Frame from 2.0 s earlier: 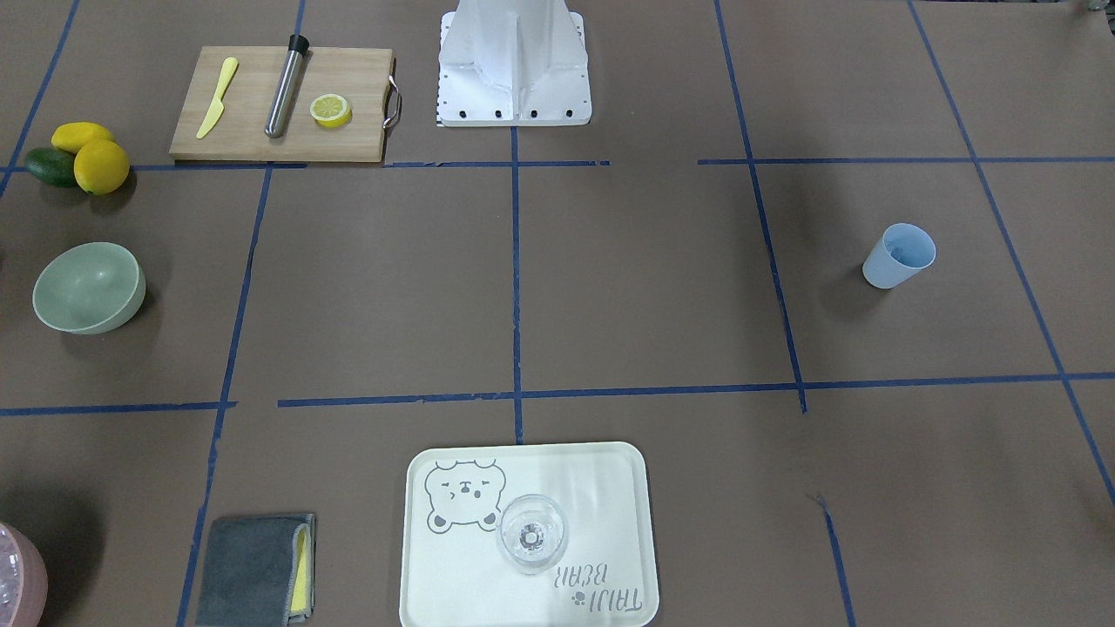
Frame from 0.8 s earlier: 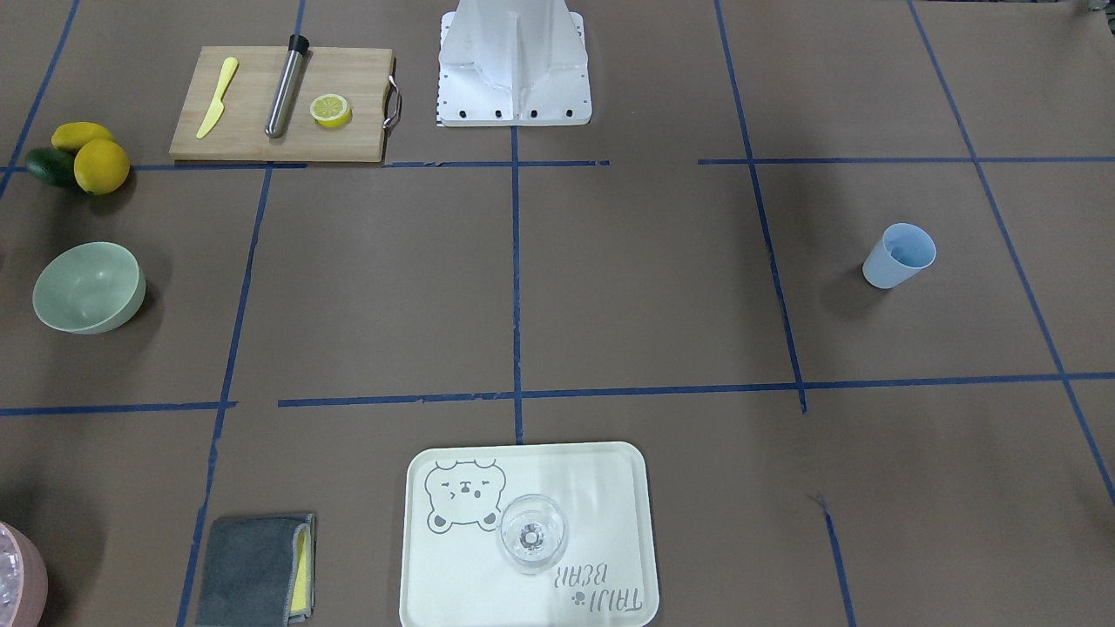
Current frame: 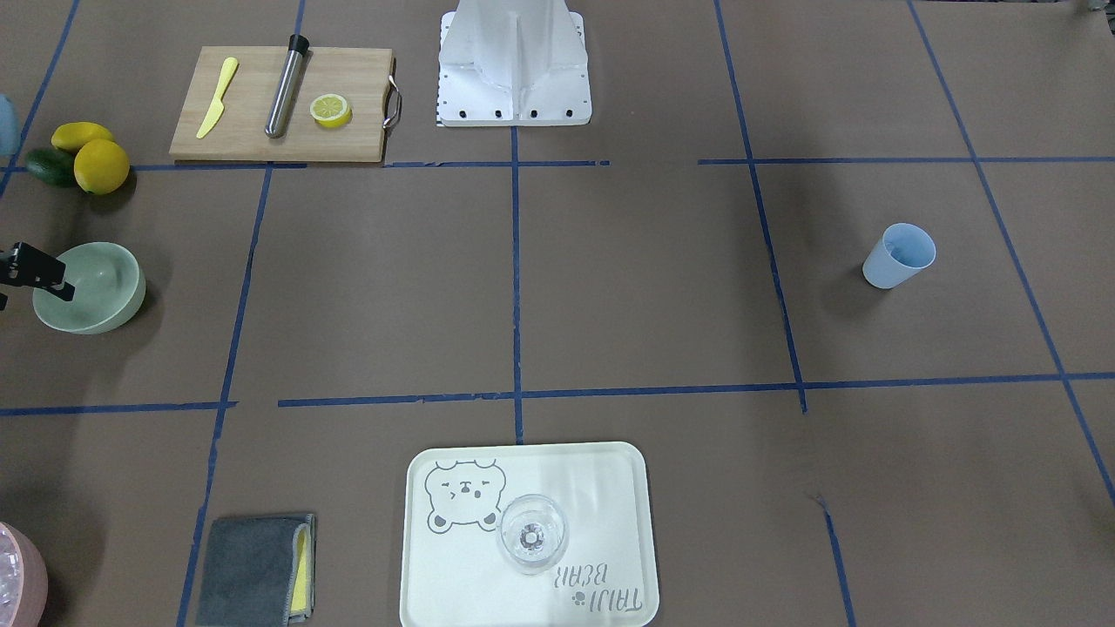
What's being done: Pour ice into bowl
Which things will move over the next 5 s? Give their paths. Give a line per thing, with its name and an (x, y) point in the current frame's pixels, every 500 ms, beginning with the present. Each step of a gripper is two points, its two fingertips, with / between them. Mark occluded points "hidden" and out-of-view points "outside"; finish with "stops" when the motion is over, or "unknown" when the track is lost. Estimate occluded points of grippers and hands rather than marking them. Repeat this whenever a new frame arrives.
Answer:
green bowl: (89, 287) (110, 294) (131, 300) (214, 302) (334, 293) (466, 278) (582, 265) stops
robot's left gripper: outside outside outside outside outside/(1100, 231) outside/(1069, 238) (1057, 275)/(991, 245) (998, 259)/(934, 245) (974, 232)/(916, 228) (953, 219)/(894, 214) (938, 220)/(881, 219)
robot's right gripper: (67, 296)/(5, 304) (79, 302)/(32, 308) (82, 306)/(79, 306) (243, 306)/(241, 306) (458, 269)/(456, 269) (535, 264)/(532, 264) (548, 261)/(532, 258) (540, 279)/(485, 268) (452, 335)/(393, 323) (420, 348)/(359, 336) (404, 352)/(342, 342)

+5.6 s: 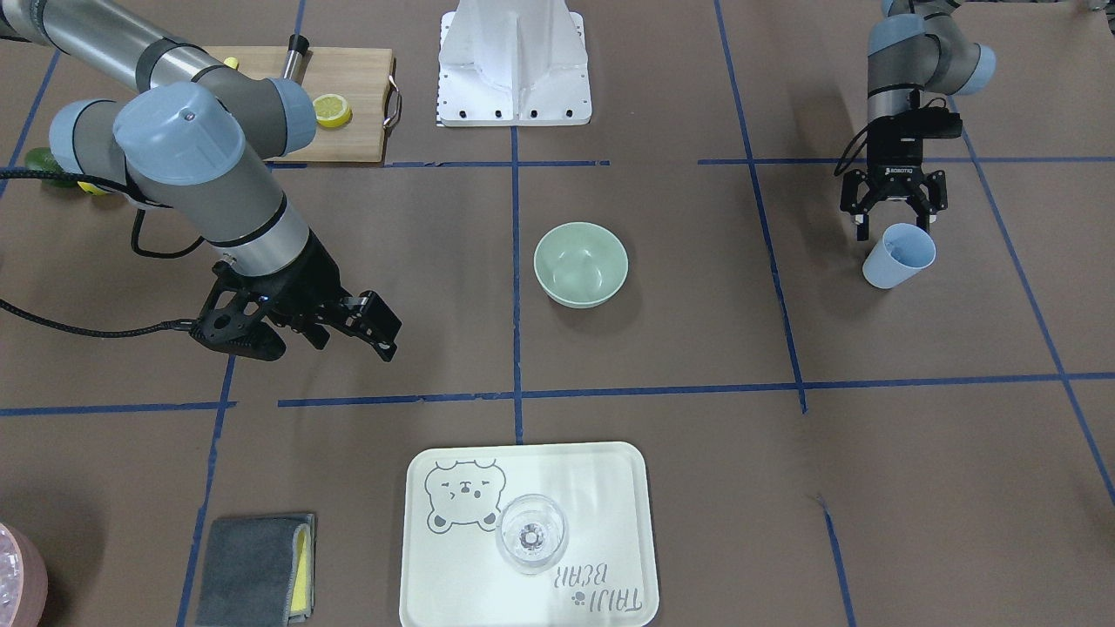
light blue cup: (899, 256) (895, 260) (894, 261) (896, 261) (897, 261) (893, 261) (873, 259) (822, 254) (745, 247) (681, 236) (617, 226)
robot's left gripper: (922, 239)/(867, 239) (907, 257)/(851, 258) (922, 264)/(866, 268) (926, 270)/(870, 274) (922, 273)/(866, 277) (914, 277)/(864, 280) (896, 282)/(854, 278) (838, 280)/(792, 273) (778, 274)/(734, 272) (681, 248)/(650, 251) (631, 244)/(625, 254)
robot's right gripper: (389, 354)/(328, 344) (385, 351)/(323, 341) (386, 350)/(324, 341) (386, 350)/(324, 340) (387, 349)/(325, 340) (389, 345)/(326, 336) (387, 342)/(324, 334) (360, 345)/(297, 337) (315, 333)/(253, 324) (284, 317)/(224, 309) (273, 308)/(213, 300)

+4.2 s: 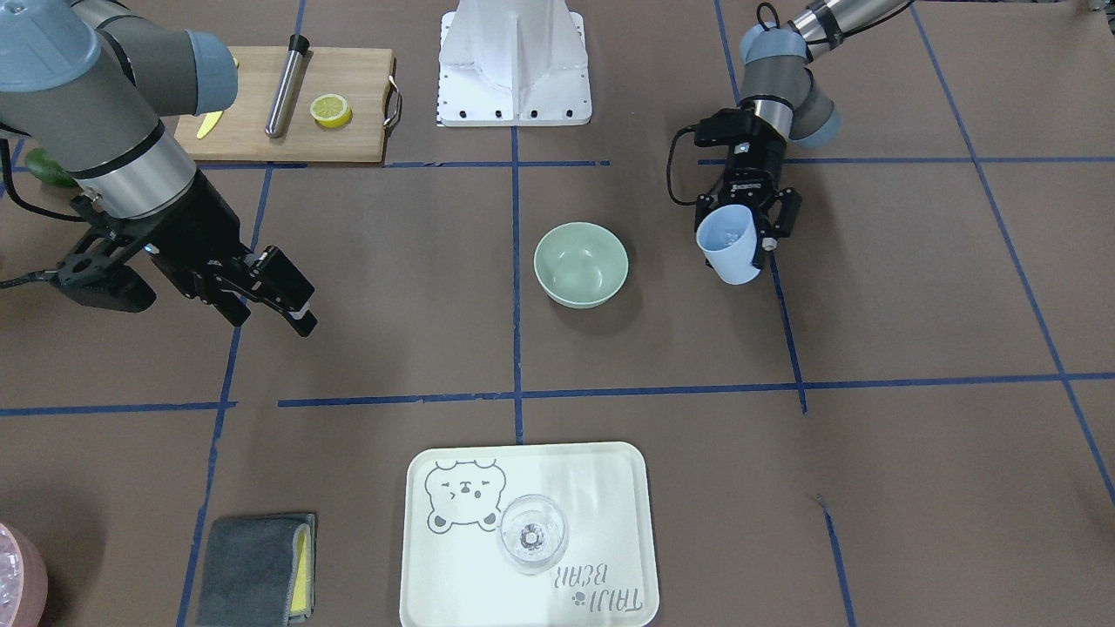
light blue cup: (728, 244) (649, 231) (617, 224) (618, 219) (641, 221) (676, 226) (710, 231) (796, 237) (878, 244) (892, 253) (904, 263)
ice cubes: hidden hidden hidden (570, 251) (572, 256) (576, 264) (580, 272) stops
robot's left gripper: (731, 260)/(692, 262) (654, 247)/(633, 252) (629, 242)/(631, 254) (626, 232)/(641, 247) (621, 228)/(644, 242) (629, 229)/(649, 244) (711, 244)/(702, 256) (875, 260)/(833, 262) (897, 270)/(849, 263) (904, 278)/(860, 270) (917, 286)/(875, 281)
robot's right gripper: (301, 326)/(240, 318) (278, 313)/(218, 305) (272, 308)/(213, 299) (271, 308)/(212, 299) (274, 307)/(215, 298) stops

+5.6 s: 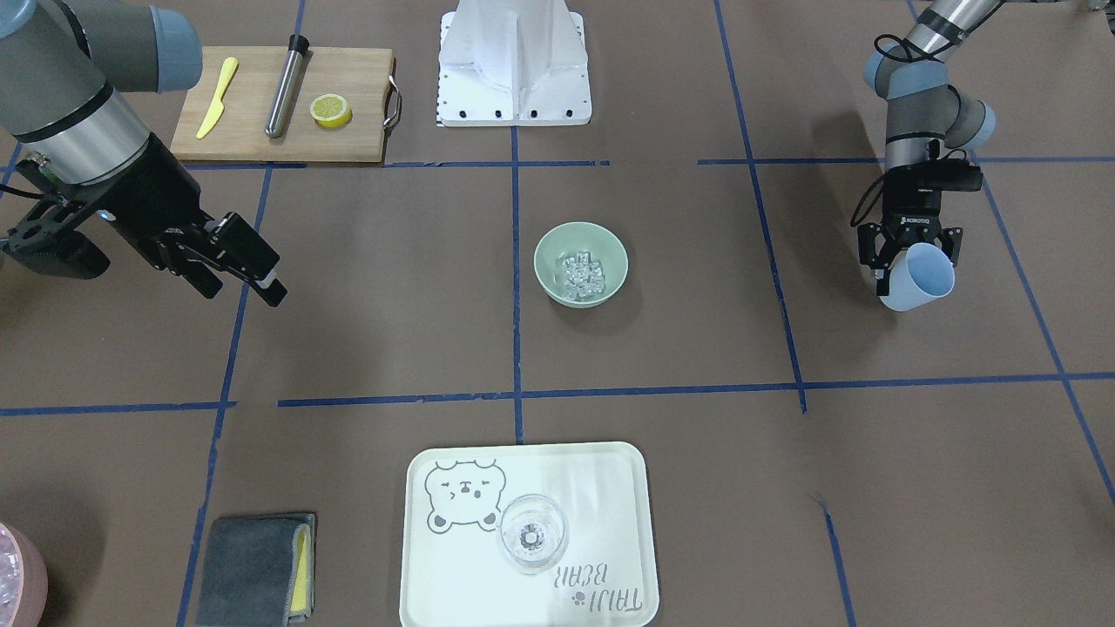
robot's left gripper: (927, 298)/(885, 296) (930, 299)/(888, 298) (931, 299)/(890, 298) (932, 299)/(890, 298) (932, 298)/(890, 297) (938, 289)/(881, 287) (940, 258)/(882, 250) (935, 219)/(880, 202) (1017, 234)/(955, 214) (1089, 304)/(1017, 288) outside/(1057, 317)
robot's right gripper: (279, 300)/(219, 294) (278, 300)/(219, 294) (277, 300)/(218, 293) (278, 301)/(218, 294) (279, 301)/(220, 294) (280, 302)/(221, 294) (282, 303)/(223, 295) (278, 304)/(219, 296) (301, 298)/(241, 291) (448, 270)/(390, 265) (539, 256)/(484, 251)

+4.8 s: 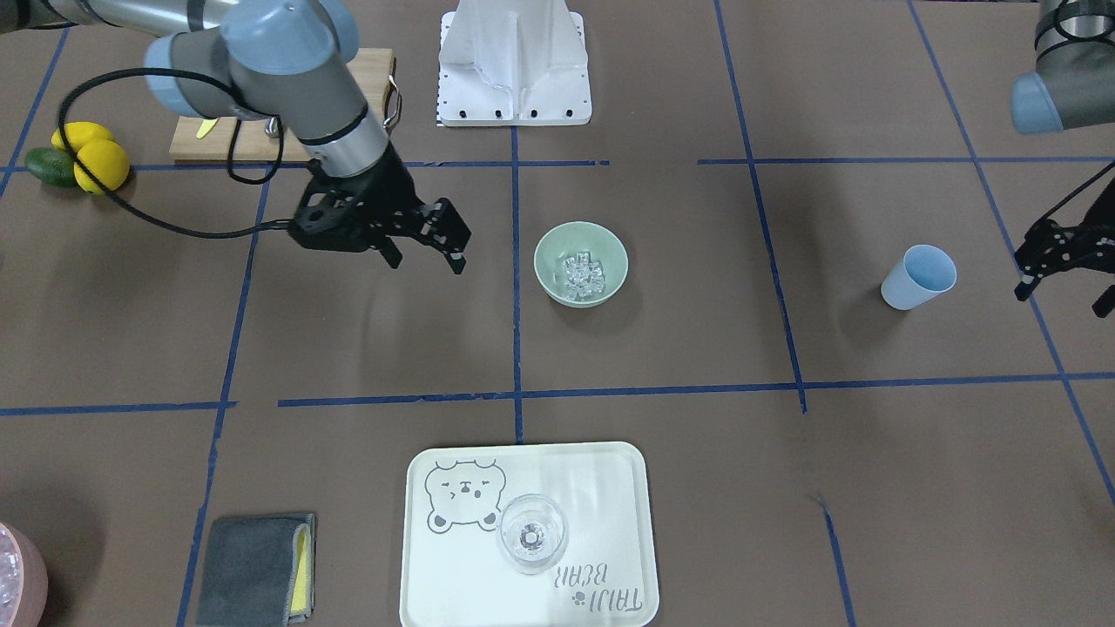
green bowl: (580, 265) (580, 265) (574, 263) (535, 260) (410, 273) (286, 286) (174, 297) (160, 294) (148, 291) stops
ice cubes: (580, 273) (580, 273) (575, 272) (537, 270) (419, 282) (300, 293) (193, 303) (179, 301) (167, 300) stops
robot's left gripper: outside/(1047, 313) outside/(1060, 317) outside/(1062, 316) outside/(1066, 305) outside/(1080, 285) outside outside outside outside outside outside
robot's right gripper: (509, 258)/(452, 254) (552, 258)/(497, 253) (546, 267)/(529, 265) (498, 259)/(495, 258) (347, 276)/(344, 276) (215, 289)/(212, 289) (136, 305)/(133, 306) (112, 301)/(109, 302) (117, 299)/(89, 302) (53, 302)/outside outside

